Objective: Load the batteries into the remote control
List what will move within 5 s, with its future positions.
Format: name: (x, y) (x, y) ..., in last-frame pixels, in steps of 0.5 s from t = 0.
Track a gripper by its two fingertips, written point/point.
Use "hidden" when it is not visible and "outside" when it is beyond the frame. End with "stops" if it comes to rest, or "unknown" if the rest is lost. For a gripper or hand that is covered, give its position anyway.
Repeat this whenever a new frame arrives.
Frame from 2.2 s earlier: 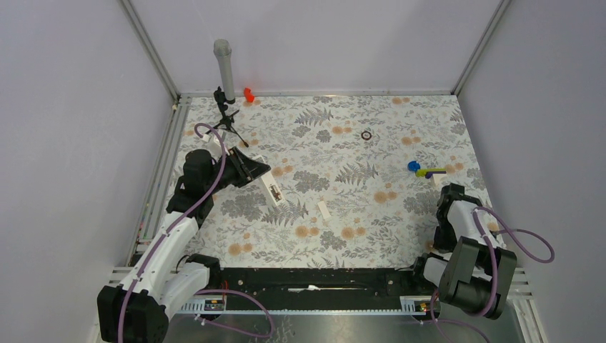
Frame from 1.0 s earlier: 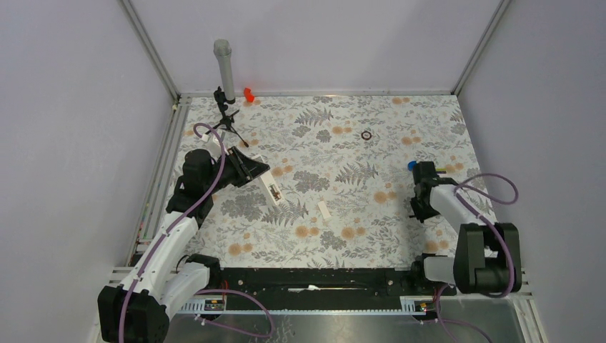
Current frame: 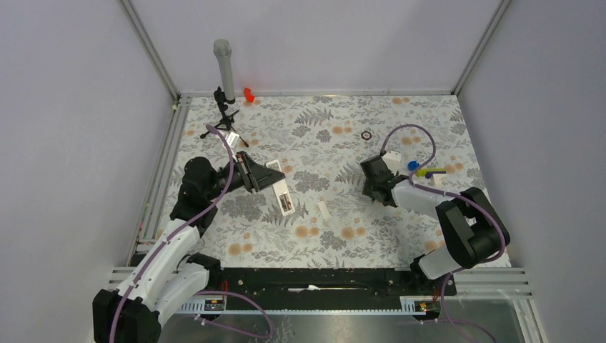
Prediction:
white remote control: (280, 188) (280, 188) (281, 187) (281, 184) (287, 183) (297, 177) (302, 179) stops
small dark battery: (374, 199) (373, 199) hidden hidden (327, 171) (321, 168) (316, 183) (310, 186) stops
robot's left gripper: (282, 173)/(284, 173) (282, 172)/(283, 173) (282, 171)/(284, 172) (282, 169)/(284, 169) (288, 169)/(290, 168) (298, 163)/(299, 162) stops
robot's right gripper: (370, 189)/(382, 192) (366, 192)/(382, 195) (376, 199)/(378, 200) (353, 194)/(353, 194) (327, 175)/(327, 175) (321, 169)/(321, 169) (319, 186)/(319, 186) (313, 183)/(313, 183) (313, 186)/(313, 186) (313, 191)/(313, 191) (311, 188)/(314, 186)

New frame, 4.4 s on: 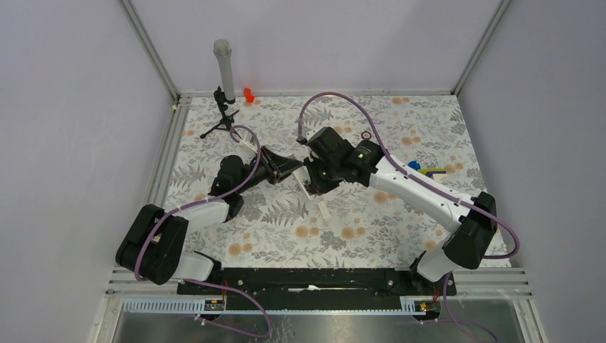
white remote control: (302, 177) (302, 176) (302, 175) (301, 169) (298, 162) (296, 159) (297, 159) (298, 159) (298, 158) (298, 157) (298, 164)
small dark battery: (309, 188) (309, 186) (309, 185) (307, 175) (305, 168) (304, 163) (305, 163) (306, 164) (306, 165) (306, 166) (304, 176)
robot's left gripper: (301, 164)/(301, 162) (300, 163)/(301, 161) (300, 163)/(301, 160) (300, 160)/(300, 157) (297, 151)/(296, 147) (295, 147)/(293, 143) (296, 148)/(294, 144) (297, 148)/(295, 144) (297, 148)/(296, 145) (298, 147)/(297, 144) (298, 153)/(298, 151)
robot's right gripper: (313, 190)/(313, 190) (312, 189)/(314, 187) (309, 186)/(318, 182) (300, 179)/(326, 173) (309, 161)/(329, 165) (310, 160)/(320, 165) (312, 158)/(318, 163) (311, 159)/(316, 162) (308, 160)/(313, 163) (305, 159)/(318, 167) (300, 163)/(310, 168)

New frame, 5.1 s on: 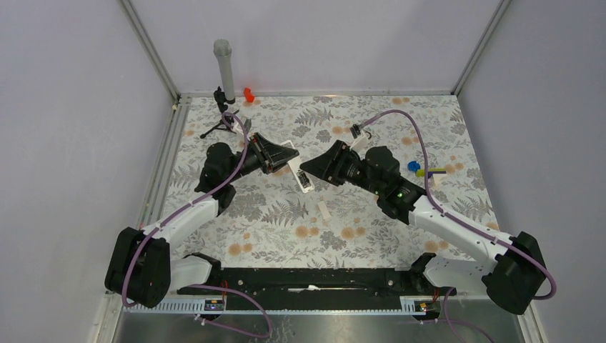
white remote control: (297, 167) (282, 166) (270, 166) (266, 170) (264, 170) (264, 170) (264, 170) (265, 171) (272, 178) (264, 178) (263, 176)
small dark battery: (304, 179) (290, 177) (279, 176) (275, 179) (273, 179) (273, 179) (273, 179) (274, 180) (280, 188) (274, 188) (272, 185)
white battery cover: (324, 210) (324, 210) (324, 210) (324, 210) (324, 210) (324, 210) (324, 210) (324, 210) hidden (315, 191) (315, 193)
robot's left gripper: (298, 154)/(298, 152) (289, 153)/(289, 151) (264, 155)/(265, 152) (260, 158)/(262, 156) (258, 159)/(260, 157) (258, 159)/(260, 156) (258, 159)/(259, 156) (260, 159)/(261, 157) (267, 168)/(269, 166) (258, 167)/(260, 165) (256, 166)/(258, 163)
robot's right gripper: (301, 165)/(308, 169) (305, 175)/(321, 177) (325, 212)/(346, 207) (322, 215)/(337, 207) (323, 218)/(332, 213) (322, 221)/(331, 216) (323, 219)/(331, 215) (324, 214)/(329, 212) (320, 208)/(335, 201) (304, 181)/(321, 185) (311, 190)/(327, 195)

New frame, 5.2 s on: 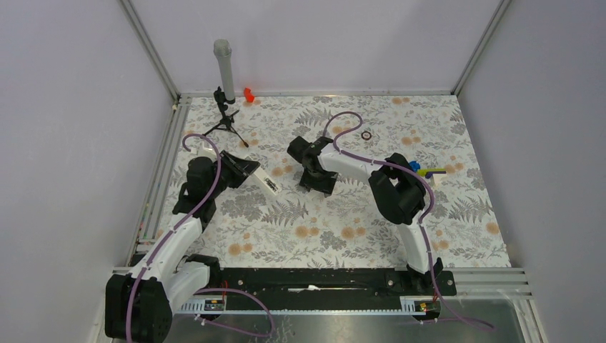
white battery cover: (315, 193) (315, 193) (320, 196) (329, 203) (333, 208) stops
robot's right gripper: (311, 190)/(327, 195) (305, 186)/(324, 191) (311, 190)/(327, 194) (329, 204)/(337, 205) (328, 209)/(340, 208) stops

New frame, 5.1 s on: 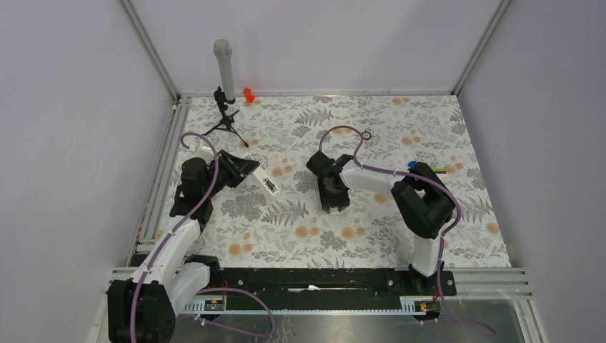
white remote control: (262, 175) (263, 175) (265, 177) (279, 189) (294, 194) (302, 191) stops
small dark battery: (271, 186) (271, 185) (273, 187) (285, 198) (300, 205) (307, 201) hidden hidden hidden hidden hidden
robot's left gripper: (256, 164)/(258, 162) (256, 164)/(258, 162) (258, 165)/(260, 162) (274, 177)/(276, 175) (295, 183)/(296, 182) (301, 178)/(303, 177) (305, 176)/(306, 175) stops
robot's right gripper: (329, 211)/(339, 209) (330, 211)/(339, 210) (332, 211)/(338, 209) (339, 214)/(345, 212) (338, 210)/(344, 208) (325, 208)/(332, 206) (316, 207)/(322, 204) stops

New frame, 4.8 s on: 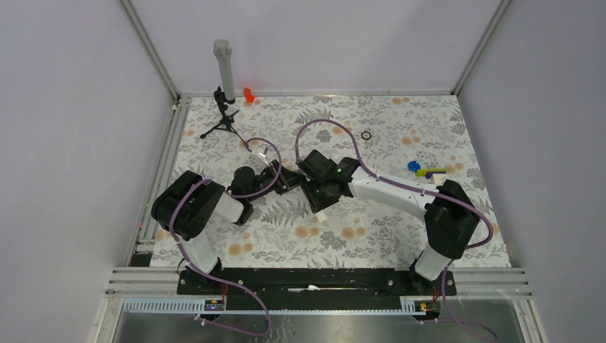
white remote control: (304, 189) (304, 189) (299, 191) (286, 190) (279, 193) (280, 191) (279, 191) (282, 196) (283, 203) stops
small dark battery: hidden hidden (305, 201) (294, 201) (287, 203) (288, 201) (286, 200) (289, 204) (291, 209) stops
white battery cover: (320, 213) (334, 226) (335, 227) (335, 227) hidden hidden (329, 232) stops
robot's left gripper: (307, 178)/(309, 177) (307, 179)/(308, 177) (299, 180)/(300, 178) (280, 176)/(282, 175) (274, 180)/(277, 179) (275, 179)/(278, 177) (272, 178)/(275, 177) (281, 188)/(284, 186) (273, 195)/(284, 186) (260, 207)/(273, 193) (258, 212)/(272, 199)
robot's right gripper: (313, 210)/(321, 207) (311, 208)/(320, 204) (326, 218)/(349, 209) (336, 232)/(350, 224) (338, 230)/(343, 226) (334, 231)/(342, 228) (334, 226)/(337, 225) stops

